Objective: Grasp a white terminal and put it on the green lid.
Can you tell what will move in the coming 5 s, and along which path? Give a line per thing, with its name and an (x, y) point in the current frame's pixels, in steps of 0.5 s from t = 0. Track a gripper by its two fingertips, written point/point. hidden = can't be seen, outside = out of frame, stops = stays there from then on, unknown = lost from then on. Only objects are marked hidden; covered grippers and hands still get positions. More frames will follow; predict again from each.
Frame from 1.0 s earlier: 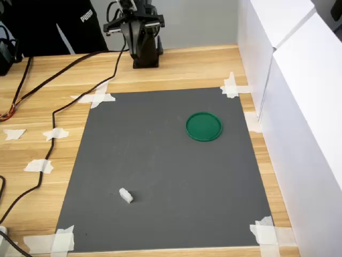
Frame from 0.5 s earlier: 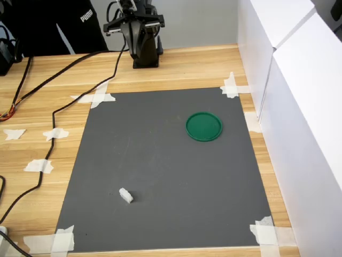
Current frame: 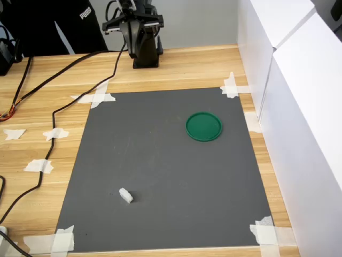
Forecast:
gripper: (134, 56)/(134, 56) (129, 51)/(129, 51) (127, 63)/(127, 63) (140, 69)/(118, 76) (142, 83)/(104, 101) (137, 121)/(99, 144) (136, 156)/(101, 182) (139, 171)/(108, 197) (140, 181)/(111, 205) (141, 184)/(113, 205) (130, 192)/(126, 195)

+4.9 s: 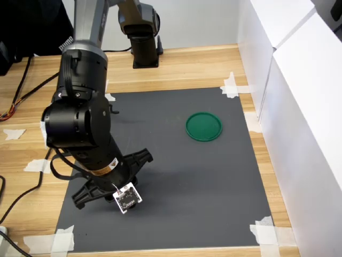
white terminal: hidden (166, 163) (177, 147) (196, 119) (203, 114) (201, 124) (200, 129) (198, 131) stops
gripper: (131, 192)/(124, 197) (148, 178)/(144, 181) (175, 128)/(171, 131) (202, 103)/(200, 106) (200, 113)/(198, 116) (204, 115)/(201, 120) (207, 107)/(197, 123) (205, 105)/(201, 111) (185, 88)/(185, 88) (117, 63)/(117, 63) (127, 66)/(127, 66)

